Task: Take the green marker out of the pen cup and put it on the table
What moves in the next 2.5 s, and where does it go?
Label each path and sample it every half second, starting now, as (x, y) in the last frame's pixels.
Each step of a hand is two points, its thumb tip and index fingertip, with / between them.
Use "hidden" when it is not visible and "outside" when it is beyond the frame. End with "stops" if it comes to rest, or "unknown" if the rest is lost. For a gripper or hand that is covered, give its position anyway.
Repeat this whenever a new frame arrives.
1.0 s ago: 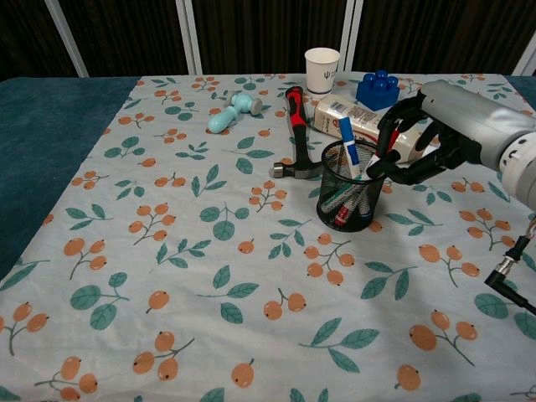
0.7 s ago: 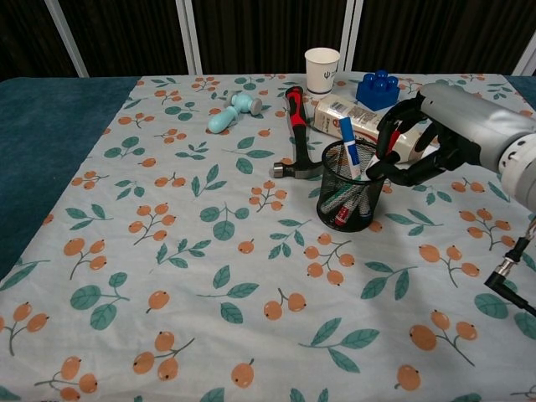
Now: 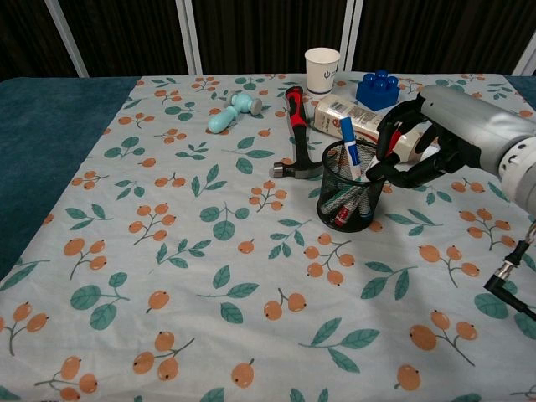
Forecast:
green marker with black cap: (360, 182) (372, 161) (420, 80) (483, 125) (492, 250) (492, 250)
five-fingered robot hand: (382, 168)/(380, 157) (396, 141)/(394, 129) (466, 43)/(461, 29) (506, 114)/(505, 98) (520, 134)/(534, 103) outside

